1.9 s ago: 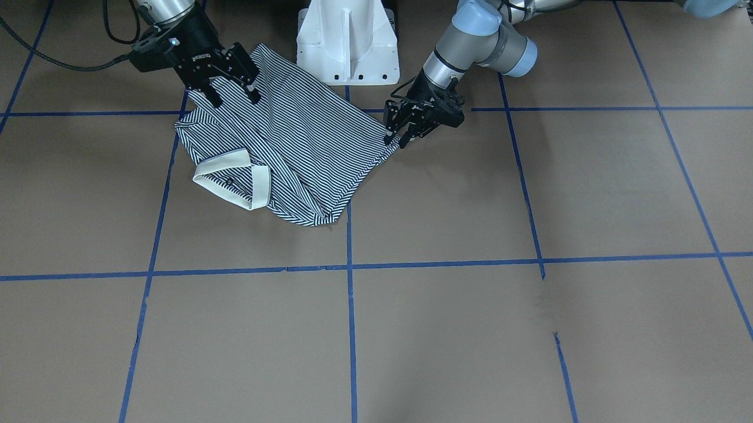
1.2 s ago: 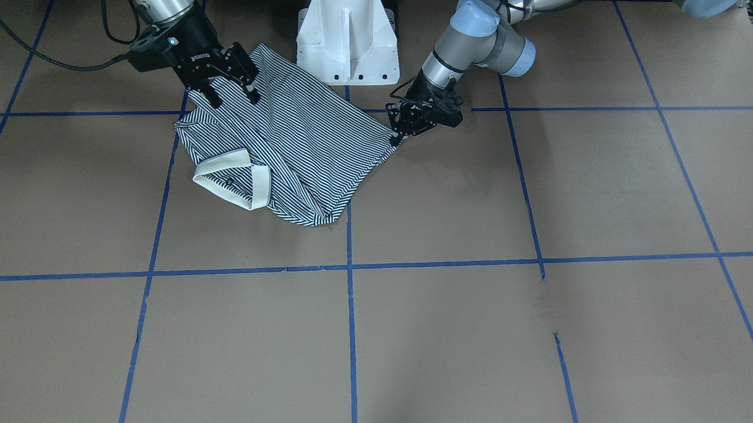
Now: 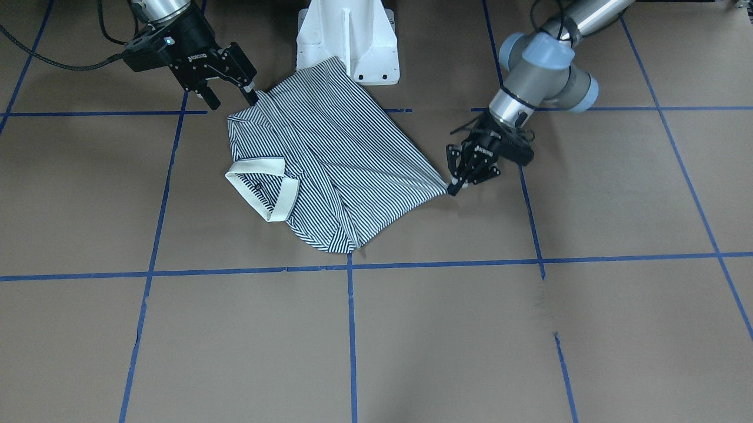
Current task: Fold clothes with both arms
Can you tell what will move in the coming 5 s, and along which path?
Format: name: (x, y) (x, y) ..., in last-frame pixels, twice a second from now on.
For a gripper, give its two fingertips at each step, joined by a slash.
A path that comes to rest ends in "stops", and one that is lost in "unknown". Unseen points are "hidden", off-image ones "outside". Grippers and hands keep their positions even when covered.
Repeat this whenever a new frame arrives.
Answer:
striped shirt with white collar: (329, 159) (373, 213) (406, 254) stops
robot's left gripper: (449, 194)/(449, 194) (475, 311)/(474, 311) (505, 364)/(503, 364) (546, 313)/(530, 309) (574, 260)/(558, 256) (580, 252)/(564, 248) stops
robot's right gripper: (255, 106)/(220, 110) (249, 110)/(214, 114) (251, 115)/(215, 119) (313, 157)/(273, 158) (365, 168)/(323, 175) (386, 172)/(347, 185) (399, 164)/(362, 178) (398, 161)/(364, 174) (377, 162)/(344, 177) (325, 162)/(291, 179) (349, 156)/(315, 173)

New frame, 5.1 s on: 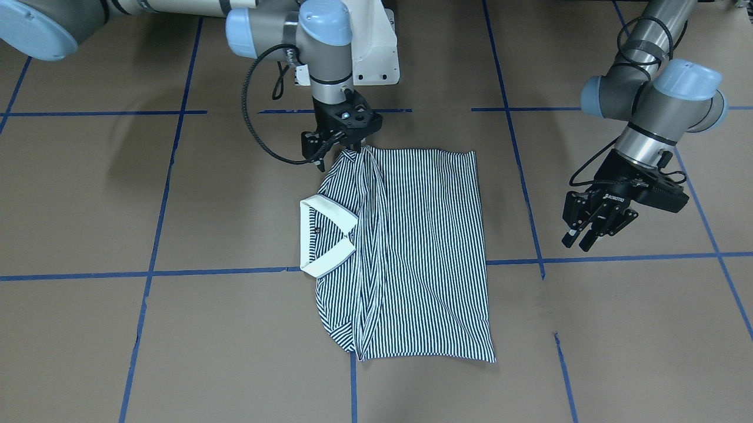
robot's left gripper: (581, 250)/(565, 246) (581, 250)/(565, 246) (581, 250)/(565, 246) (581, 250)/(565, 247) (579, 250)/(564, 247) (576, 250)/(561, 247) (571, 249)/(556, 246) stops
robot's right gripper: (359, 155)/(326, 172) (375, 146)/(344, 161) (375, 146)/(351, 158) (378, 151)/(357, 162) (365, 157)/(365, 157) (357, 155)/(357, 155) (336, 155)/(336, 155) (331, 156)/(329, 157) (353, 147)/(334, 154) (361, 152)/(339, 151) (356, 162)/(334, 156)

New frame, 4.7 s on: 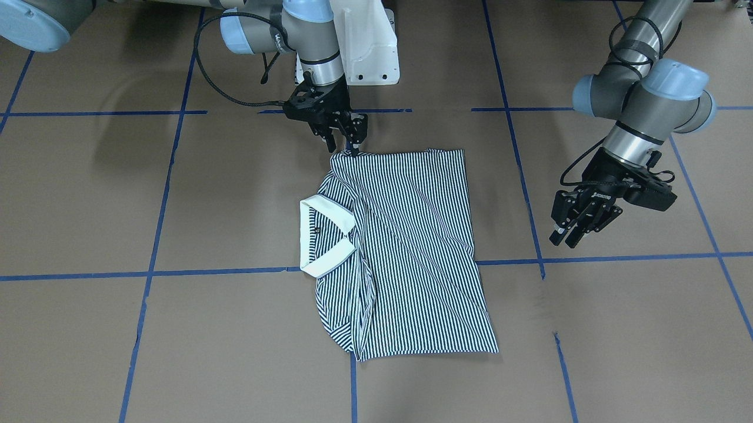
striped shirt with white collar: (400, 253) (400, 253) (400, 253) (400, 253) (400, 253) (397, 250) (392, 246) (384, 240) (376, 233) stops
robot's left gripper: (567, 246)/(553, 244) (566, 247)/(551, 244) (566, 247)/(551, 244) (566, 247)/(551, 244) (565, 246)/(550, 243) (565, 246)/(550, 243) (536, 218)/(522, 216) (461, 152)/(447, 153) (424, 114)/(407, 120) (418, 109)/(402, 115) (418, 118)/(403, 124)
robot's right gripper: (357, 158)/(336, 155) (358, 163)/(335, 156) (365, 167)/(342, 160) (362, 171)/(339, 163) (356, 170)/(342, 166) (351, 167)/(349, 166) (327, 158)/(326, 158) (312, 146)/(310, 146) stops

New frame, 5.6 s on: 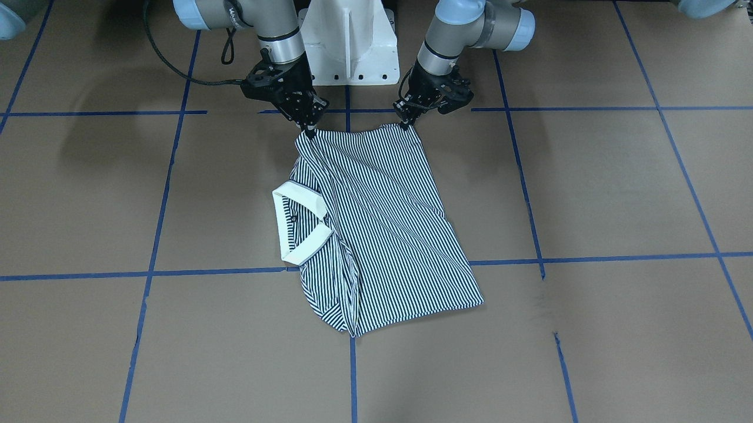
striped shirt with white collar: (373, 231) (372, 228) (370, 217) (372, 222) (375, 237) (377, 250) (376, 257) stops
robot's left gripper: (409, 126)/(400, 130) (405, 116)/(405, 116) (419, 101)/(419, 101) (447, 163)/(446, 163) (456, 196)/(455, 196) (469, 242)/(468, 242) (512, 297)/(496, 301) (530, 278)/(487, 284) (538, 255)/(494, 257) stops
robot's right gripper: (312, 141)/(310, 141) (310, 136)/(309, 136) (308, 134)/(307, 134) (327, 187)/(325, 187) (329, 219)/(327, 219) (342, 257)/(340, 256) (344, 313)/(330, 312) (349, 326)/(298, 324) (368, 286)/(332, 284) (345, 285)/(339, 284) (343, 296)/(321, 291)

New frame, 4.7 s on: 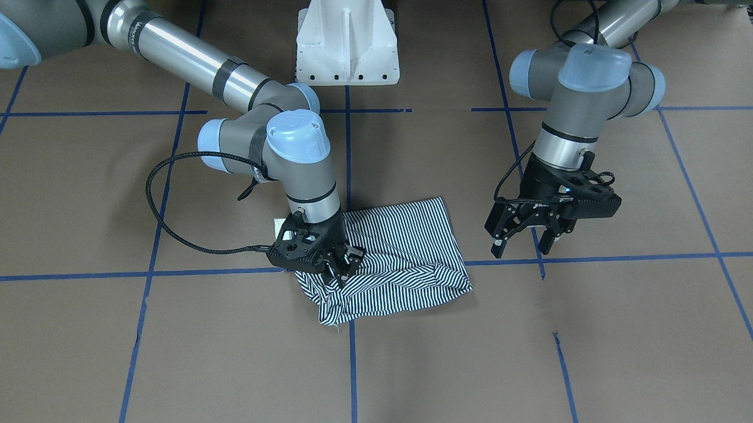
robot's left gripper: (541, 253)/(497, 256) (540, 253)/(497, 256) (540, 253)/(497, 256) (540, 253)/(497, 256) (540, 252)/(497, 256) (539, 252)/(497, 256) (539, 251)/(497, 256) (543, 246)/(502, 250) (619, 210)/(575, 203) outside outside
robot's right gripper: (342, 290)/(333, 288) (344, 296)/(320, 289) (342, 294)/(321, 288) (332, 292)/(332, 292) (327, 316)/(327, 316) (325, 332)/(325, 331) (316, 339)/(315, 339) (321, 352)/(282, 346) (211, 366)/(155, 366) outside outside

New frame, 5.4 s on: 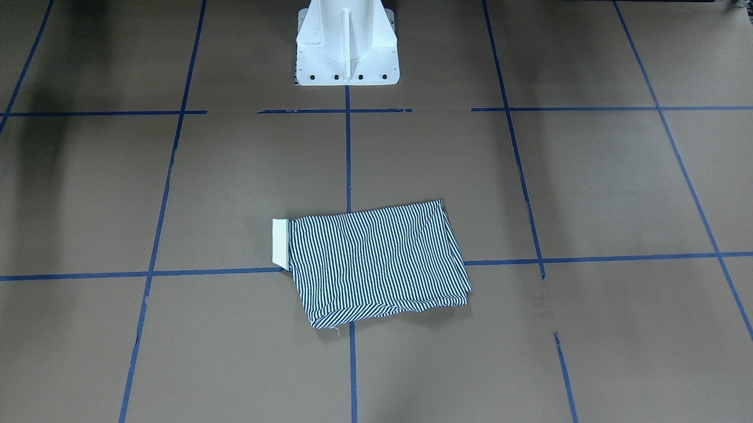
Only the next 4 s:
robot's left gripper: outside outside outside/(740, 136) outside/(737, 125) outside/(744, 124) outside/(745, 122) outside/(752, 124) outside outside

